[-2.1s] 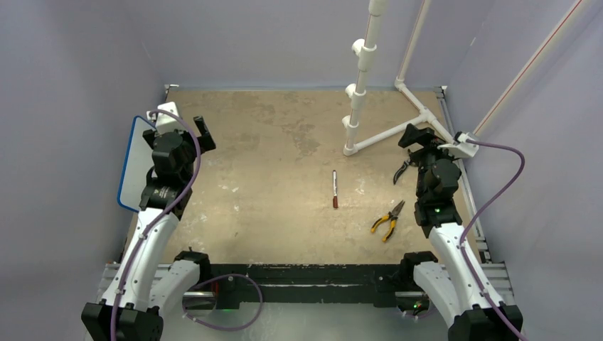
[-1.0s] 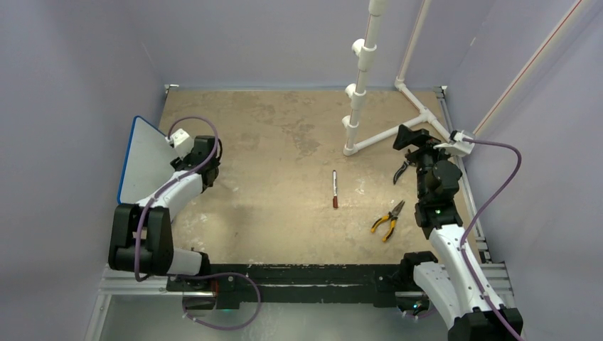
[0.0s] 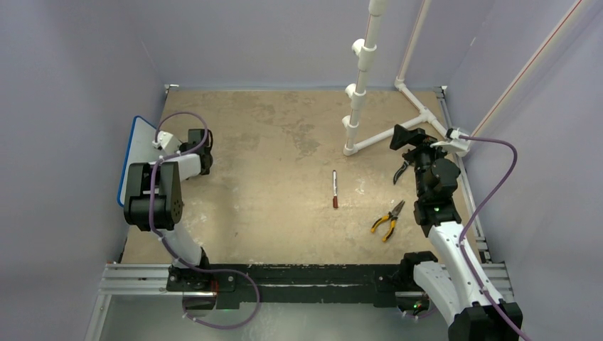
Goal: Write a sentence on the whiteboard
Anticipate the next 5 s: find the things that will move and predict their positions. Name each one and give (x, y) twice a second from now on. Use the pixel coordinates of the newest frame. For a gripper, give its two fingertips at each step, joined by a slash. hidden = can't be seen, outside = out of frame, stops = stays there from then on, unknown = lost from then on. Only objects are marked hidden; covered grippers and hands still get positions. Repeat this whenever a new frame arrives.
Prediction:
blue-framed whiteboard: (151, 170) (152, 170) (152, 170) (152, 170) (152, 170) (152, 170) (152, 171) (156, 170) (169, 164) (191, 155) (186, 155)
robot's left gripper: (177, 170)/(183, 161) (178, 168)/(183, 160) (181, 166)/(184, 162) (177, 145)/(195, 133) (156, 106)/(181, 97) (118, 134)/(145, 119) (134, 148)/(149, 137) (145, 147)/(153, 141) (163, 133)/(172, 129) (209, 128)/(215, 126) (199, 127)/(205, 125)
robot's right gripper: (397, 125)/(421, 134) (396, 125)/(420, 133) (395, 125)/(420, 133) (392, 125)/(417, 132) (351, 142)/(371, 129) (266, 185)/(275, 161) (251, 200)/(259, 175) (248, 203)/(257, 178) (249, 202)/(259, 176) (254, 204)/(264, 178) (256, 202)/(267, 176)

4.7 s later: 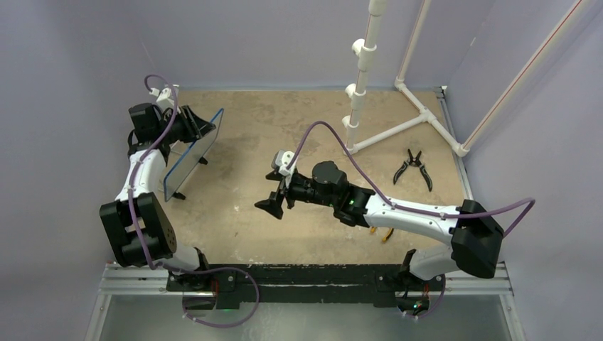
blue-framed whiteboard: (194, 154) (179, 156) (175, 158) (177, 161) (180, 160) (197, 157) (220, 150) (243, 143) (260, 149) stops
robot's left gripper: (208, 128)/(213, 126) (182, 126)/(187, 125) (169, 131)/(176, 128) (171, 134)/(172, 134) (176, 131)/(177, 130) (188, 128)/(189, 128) (220, 120)/(221, 120) (251, 114)/(252, 114) (277, 126)/(278, 126) (273, 130)/(283, 134) (252, 121)/(269, 127)
robot's right gripper: (255, 204)/(264, 178) (255, 198)/(266, 172) (255, 199)/(266, 172) (248, 195)/(259, 169) (248, 190)/(260, 163) (256, 195)/(268, 169) (259, 196)/(271, 170) (265, 195)/(279, 170) (287, 168)/(310, 155) (322, 165)/(342, 164) (321, 168)/(341, 169)

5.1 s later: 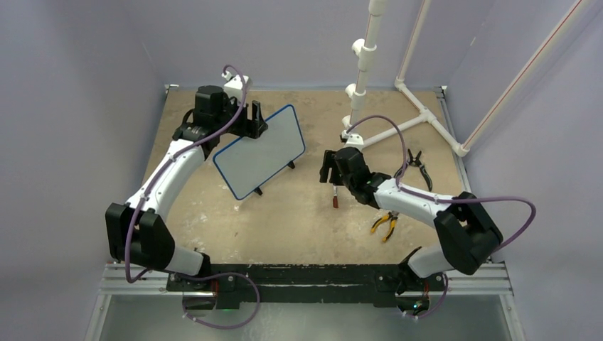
white marker pen: (334, 187) (334, 187) (334, 185) (328, 156) (320, 132) (321, 135) (325, 162) (321, 182) stops
red marker cap: (335, 203) (335, 202) (334, 198) (327, 174) (319, 155) (319, 157) (306, 183) hidden hidden hidden hidden
robot's left gripper: (248, 120)/(267, 125) (238, 118)/(258, 124) (227, 122)/(248, 127) (259, 119)/(276, 126) (317, 144)/(328, 155) (327, 152)/(328, 153) (310, 186)/(311, 187) (306, 201)/(307, 203) (306, 204)/(306, 206) stops
robot's right gripper: (321, 171)/(340, 171) (326, 180)/(343, 180) (333, 181)/(335, 181) (326, 150)/(326, 150) (320, 126)/(320, 126) (321, 128)/(322, 128) (311, 139)/(330, 127) (302, 185)/(309, 175) (305, 194)/(307, 189) stops

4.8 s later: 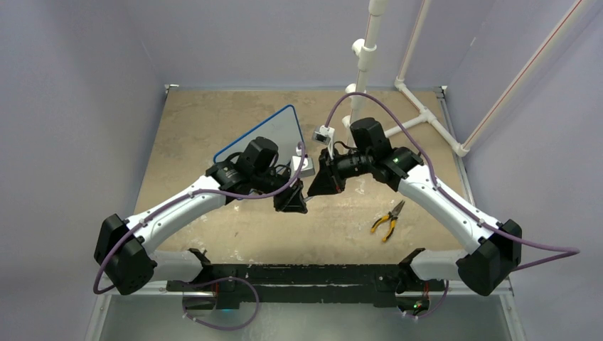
white marker pen: (322, 188) (325, 181) (329, 176) (336, 170) (348, 160) (356, 155) (357, 155) (342, 154) (290, 167) (256, 168) (248, 165)
robot's left gripper: (307, 206)/(307, 209) (309, 200)/(309, 203) (297, 208)/(298, 211) (299, 194)/(300, 197) (311, 185)/(314, 186) (314, 190)/(320, 194) (307, 167)/(322, 174) (254, 110)/(273, 116) (210, 136)/(230, 138) (217, 154)/(226, 155) (217, 154)/(223, 154)
robot's right gripper: (307, 193)/(308, 192) (311, 185)/(311, 184) (324, 173)/(325, 172) (325, 169)/(326, 168) (339, 151)/(341, 151) (350, 147)/(352, 147) (353, 147)/(355, 147) (339, 150)/(340, 149) (284, 166)/(285, 165) (248, 165)/(249, 164) (241, 163)/(242, 161)

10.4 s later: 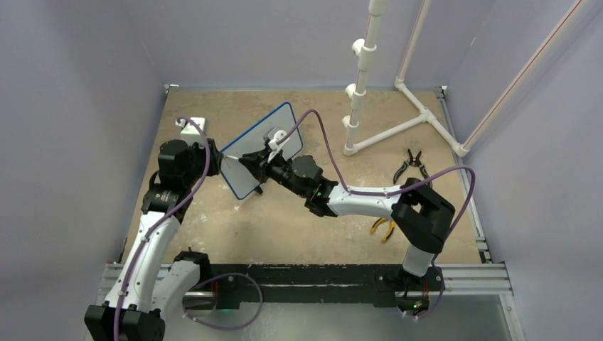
blue-framed whiteboard: (259, 151) (259, 151) (259, 151) (259, 150) (258, 150) (258, 149) (258, 149) (258, 149) (260, 150) (268, 153) (283, 157)
white marker pen: (246, 161) (244, 161) (243, 162) (244, 161) (245, 160) (246, 158) (252, 158) (270, 157) (291, 160) (301, 160) (304, 161)
robot's left gripper: (214, 153)/(222, 153) (216, 153)/(220, 153) (216, 153)/(220, 153) (216, 153)/(220, 153) (216, 153)/(220, 153) (215, 153)/(219, 153) (214, 153)/(221, 153) (219, 137)/(235, 139) (246, 134)/(255, 137) (259, 140)/(260, 140) (281, 147)/(282, 147)
robot's right gripper: (240, 158)/(241, 157) (238, 158)/(239, 157) (237, 159)/(238, 157) (235, 158)/(237, 157) (237, 156)/(238, 155) (240, 153)/(241, 152) (244, 154)/(245, 153) (266, 151)/(268, 150) (294, 154)/(295, 153) (299, 154)/(300, 153) (304, 156)/(305, 155)

